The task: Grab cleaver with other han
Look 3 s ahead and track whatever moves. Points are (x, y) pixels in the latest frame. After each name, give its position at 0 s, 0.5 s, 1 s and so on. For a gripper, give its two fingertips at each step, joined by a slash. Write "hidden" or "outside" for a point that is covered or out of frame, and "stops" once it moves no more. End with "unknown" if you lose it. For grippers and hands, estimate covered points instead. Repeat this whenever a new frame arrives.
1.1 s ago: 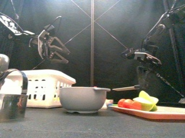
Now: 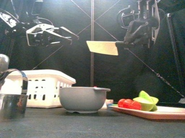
toy cleaver with black handle: (108, 47) (109, 41) (111, 43) (112, 46) (114, 49) (114, 51) (113, 52)
left gripper: (78, 38)/(71, 42) (86, 37)/(83, 44) (92, 37)/(87, 42) (94, 40)/(90, 44) (93, 44)/(93, 46) stops
right gripper: (125, 44)/(127, 45) (128, 37)/(129, 39) (131, 40)/(132, 41) (132, 42)/(133, 43) (134, 44)/(135, 46) (134, 40)/(136, 47) (133, 35)/(136, 48)

